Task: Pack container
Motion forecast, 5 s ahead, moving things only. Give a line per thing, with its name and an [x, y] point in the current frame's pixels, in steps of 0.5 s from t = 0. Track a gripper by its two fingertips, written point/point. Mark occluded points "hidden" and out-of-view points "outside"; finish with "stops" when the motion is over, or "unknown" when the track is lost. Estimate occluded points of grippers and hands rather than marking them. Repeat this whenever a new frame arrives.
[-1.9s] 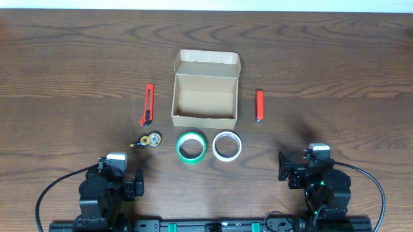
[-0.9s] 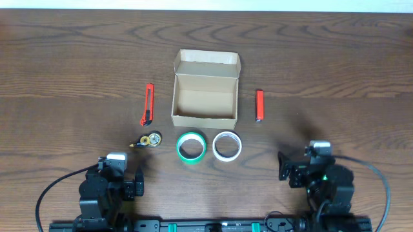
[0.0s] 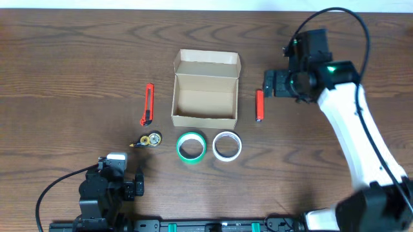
red stapler: [259, 105] [259, 105] [261, 105] [262, 106] [263, 106] [263, 103] [248, 102] [216, 112] stops
robot's right gripper: [265, 86]/[297, 88] [259, 95]/[289, 99] [251, 101]/[277, 103] [256, 104]/[270, 105] [260, 103]/[264, 104] [259, 106]/[263, 106] [243, 88]/[249, 87] [207, 87]/[213, 84] [203, 103]/[225, 87] [234, 117]/[264, 102] [238, 156]/[268, 154]

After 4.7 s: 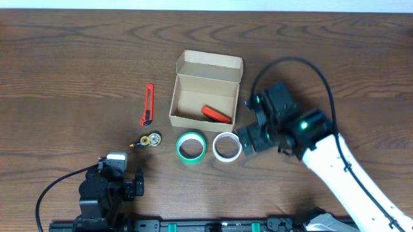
white tape roll: [227, 146] [227, 146] [227, 146] [238, 155] [244, 163] [230, 141] [217, 119] [208, 109] stops
robot's right gripper: [241, 142]/[272, 131] [235, 153]/[265, 156] [236, 152]/[258, 157] [247, 154]/[247, 154] [259, 168]/[259, 168] [243, 97]/[243, 97] [222, 94]/[222, 94] [212, 102]/[220, 93] [207, 106]/[230, 82] [259, 134]/[292, 115] [281, 159]/[318, 143]

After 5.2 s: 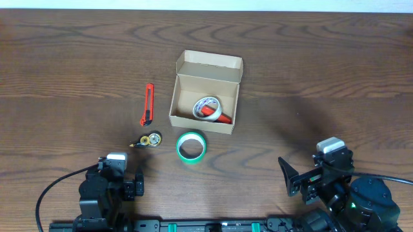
red utility knife: [148, 104] [148, 104] [148, 104] [148, 104] [148, 104] [148, 104] [148, 104] [147, 105] [146, 104] [146, 101] [145, 95]
robot's left gripper: [107, 163]/[139, 166] [106, 163]/[138, 166] [104, 136]/[139, 141] [112, 95]/[145, 98] [125, 100]/[153, 99] [128, 114]/[155, 113] [135, 117]/[161, 119] [139, 118]/[150, 119] [141, 118]/[148, 118] [141, 112]/[148, 112] [140, 105]/[146, 104]
robot's right gripper: [280, 159]/[317, 143] [281, 159]/[318, 144] [282, 171]/[318, 157] stops

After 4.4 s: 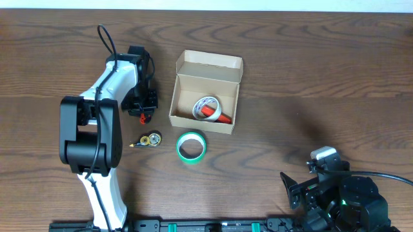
red utility knife: [146, 103] [145, 97] [144, 90] [148, 83] hidden hidden [205, 103] hidden hidden [193, 106] [193, 106]
robot's left gripper: [142, 115]/[148, 115] [140, 105]/[146, 104] [140, 102]/[146, 101] [143, 95]/[150, 94] [162, 85]/[170, 85] [193, 91]/[202, 93] [203, 105]/[211, 108] [200, 110]/[210, 113] [202, 104]/[211, 105] [157, 104]/[177, 98] [129, 142]/[147, 116]

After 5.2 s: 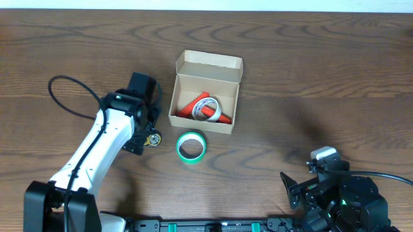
black and yellow correction tape dispenser: [148, 140] [148, 140] [148, 140] [147, 139] hidden hidden hidden hidden [194, 96] [192, 98] [191, 99]
robot's left gripper: [137, 146]/[149, 119] [146, 151]/[151, 123] [150, 149]/[154, 129] [152, 146]/[154, 135] [151, 142]/[153, 130] [141, 130]/[143, 116] [146, 90]/[151, 75] [191, 92]/[199, 80] [193, 103]/[204, 88] [153, 143]/[171, 117] [169, 171]/[183, 147]

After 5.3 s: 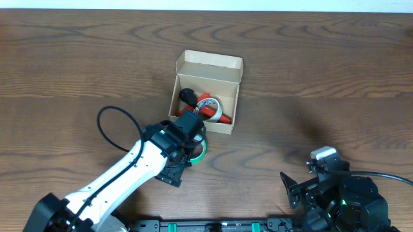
green tape roll: [191, 148] [191, 148] [188, 146] [176, 110] [190, 89] [195, 91] [198, 97] [193, 102] [190, 106] stops
robot's left gripper: [175, 178]/[186, 153] [185, 170]/[192, 153] [184, 162]/[185, 161] [172, 127]/[172, 126] [183, 96]/[183, 96] [190, 107]/[191, 106] [193, 108]/[194, 108] [186, 115]/[186, 115] [183, 121]/[188, 108] [183, 113]/[188, 100] [169, 105]/[183, 73]

